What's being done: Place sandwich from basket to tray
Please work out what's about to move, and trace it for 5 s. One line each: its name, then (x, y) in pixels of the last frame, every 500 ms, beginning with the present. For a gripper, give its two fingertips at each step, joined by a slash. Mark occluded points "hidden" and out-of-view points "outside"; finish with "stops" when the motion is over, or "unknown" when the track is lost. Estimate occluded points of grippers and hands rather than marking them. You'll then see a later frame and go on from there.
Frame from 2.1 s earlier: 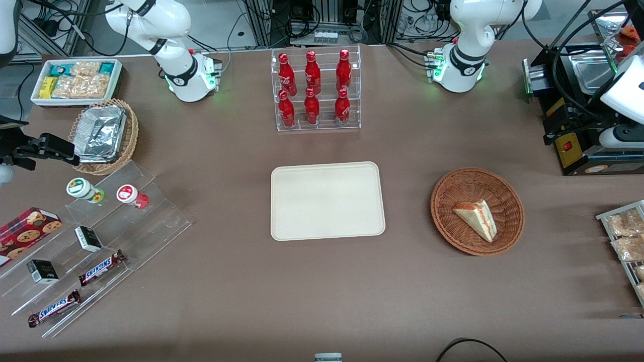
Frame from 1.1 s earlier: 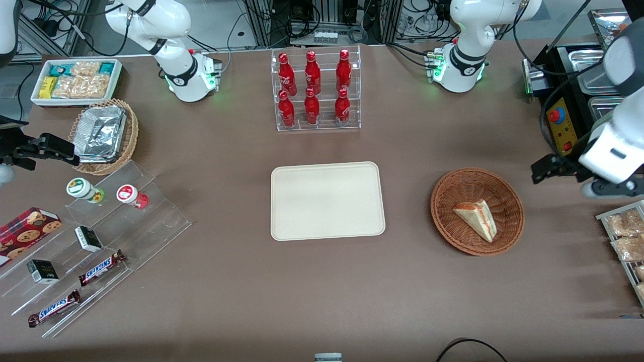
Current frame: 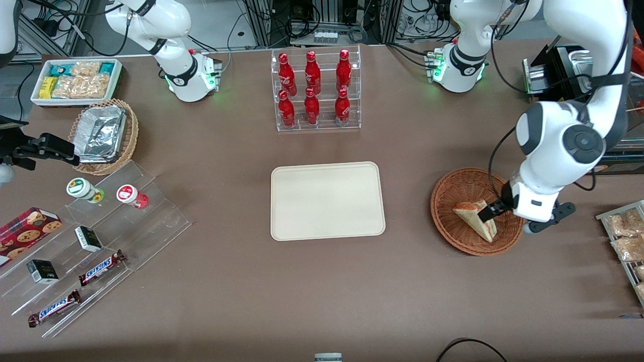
triangular sandwich: (478, 218) (478, 218) (478, 218) (478, 220) (479, 223) (466, 212) (424, 209) (381, 203) (346, 203) (335, 204) (329, 202)
gripper: (483, 219)/(508, 205) (474, 215)/(498, 202) (469, 214)/(492, 200) (467, 214)/(486, 203) (475, 214)/(480, 212) (465, 201)/(470, 199) (420, 190)/(424, 189) (375, 180)/(380, 179) (343, 183)/(347, 183) (332, 185)/(336, 185) (323, 183)/(335, 183)

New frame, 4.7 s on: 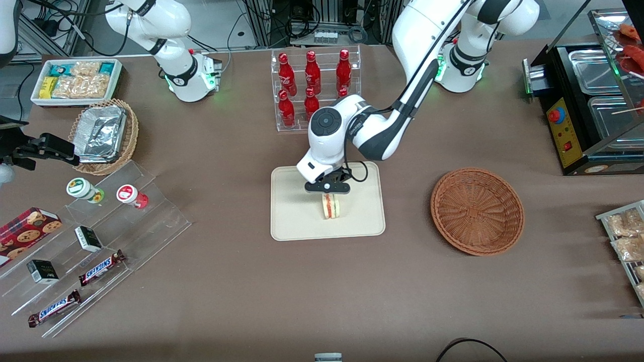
gripper: (329, 184)/(333, 184) (318, 184)/(339, 185) (336, 189)/(366, 186) (398, 195)/(432, 186) (468, 165)/(507, 158) (489, 145)/(529, 141) (509, 132)/(550, 129) (517, 133)/(558, 129) stops

